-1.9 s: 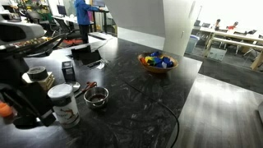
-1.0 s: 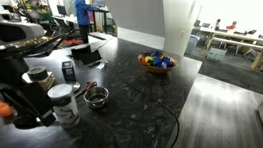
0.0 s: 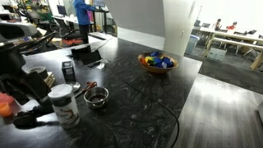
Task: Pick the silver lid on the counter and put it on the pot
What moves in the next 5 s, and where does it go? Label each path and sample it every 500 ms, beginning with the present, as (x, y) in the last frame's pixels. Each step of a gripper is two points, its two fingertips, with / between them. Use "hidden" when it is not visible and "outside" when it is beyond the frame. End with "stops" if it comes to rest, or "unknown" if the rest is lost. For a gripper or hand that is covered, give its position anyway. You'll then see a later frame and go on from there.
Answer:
gripper: (48, 107)/(26, 103) (30, 91)/(14, 85) (28, 89)/(13, 84) (21, 77)/(1, 77) (33, 76)/(12, 77) (41, 74)/(21, 76) (52, 71)/(32, 75) (54, 73)/(34, 79) (57, 72)/(37, 79) (63, 75)/(46, 82) (70, 76)/(54, 83)

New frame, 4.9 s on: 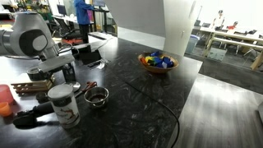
silver pot lid: (72, 87) (72, 87) (72, 87) (72, 87) (72, 87) (71, 87) (69, 88) (68, 86) (74, 79) (88, 77) (92, 83)
gripper: (68, 75)/(53, 82) (73, 79)/(58, 86) (74, 81)/(59, 87) (71, 80)/(55, 86) (73, 82)/(58, 87) (70, 86)/(62, 89) (68, 86)/(64, 88) (66, 87)/(66, 87) (72, 78)/(71, 78) (90, 74)/(90, 74) (93, 84)/(92, 84)

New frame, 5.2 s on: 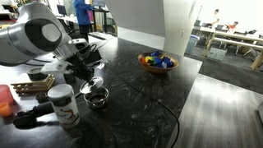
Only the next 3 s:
silver pot lid: (91, 85) (95, 88) (95, 91) (95, 93) stops
gripper: (92, 84)/(91, 84) (94, 87)/(94, 87) (95, 89)/(95, 89) (96, 92)/(96, 91) (96, 91)/(96, 91) (98, 92)/(93, 90) (98, 87)/(89, 84)

